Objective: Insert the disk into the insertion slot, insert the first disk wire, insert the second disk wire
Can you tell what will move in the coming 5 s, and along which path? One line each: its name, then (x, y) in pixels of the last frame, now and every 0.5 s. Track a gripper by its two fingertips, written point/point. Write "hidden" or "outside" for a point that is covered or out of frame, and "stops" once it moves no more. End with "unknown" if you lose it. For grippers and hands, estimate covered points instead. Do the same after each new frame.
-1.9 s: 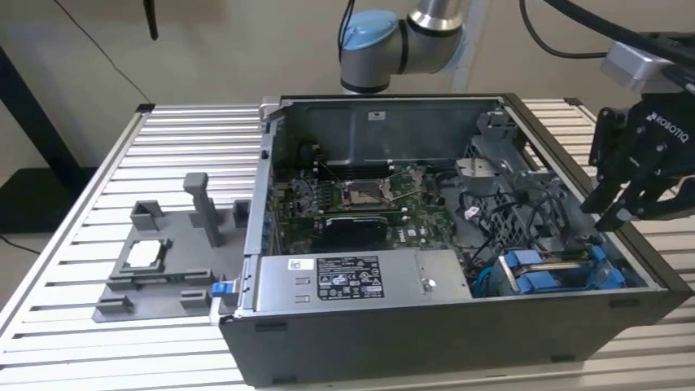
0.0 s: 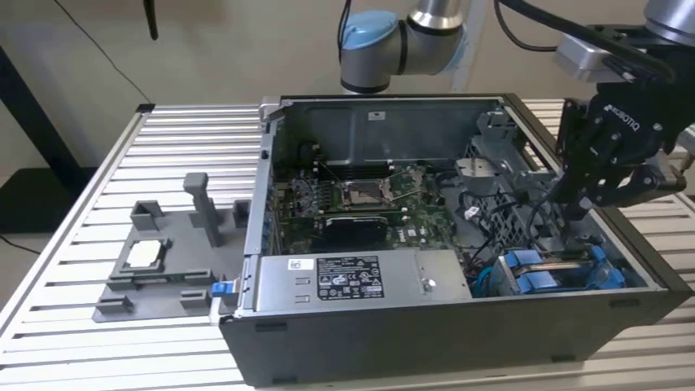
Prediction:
gripper: (557, 201)/(568, 217) (550, 198)/(561, 214) (543, 195)/(554, 211) (535, 192)/(545, 207) (526, 189)/(536, 204) (526, 186)/(536, 200) (521, 183)/(530, 198) (513, 183)/(522, 197) (509, 185)/(518, 199) (505, 188)/(514, 201) (505, 190)/(514, 203)

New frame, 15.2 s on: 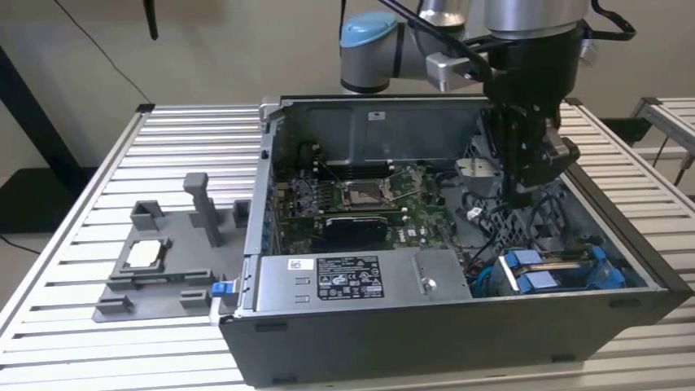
black disk cable: (496, 220) (498, 222) (500, 223) (502, 224) (506, 227) (510, 229) stops
gripper: (511, 200)/(517, 206) (514, 201)/(516, 204) (514, 203)/(517, 206) (518, 209)/(521, 212) (525, 218)/(529, 221) (533, 226)/(536, 230) (536, 228)/(539, 232) (530, 220)/(533, 224) (527, 222)/(530, 226) (525, 226)/(528, 230) (534, 229)/(536, 233)

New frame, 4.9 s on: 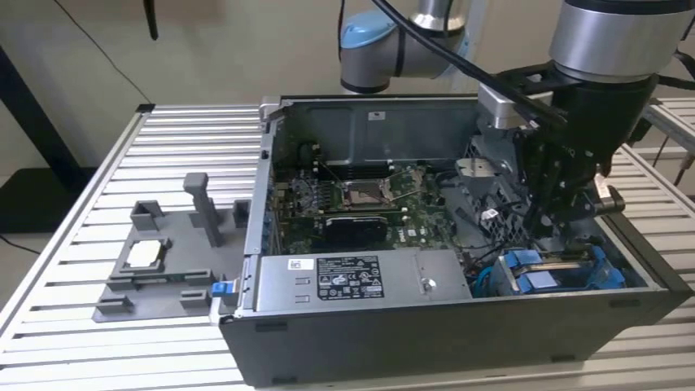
gripper: (532, 228)/(535, 232) (537, 231)/(540, 235) (540, 235)/(543, 239) (542, 236)/(545, 240) (540, 235)/(543, 239) (541, 236)/(544, 240) (545, 237)/(548, 241) (549, 239)/(552, 243) stops

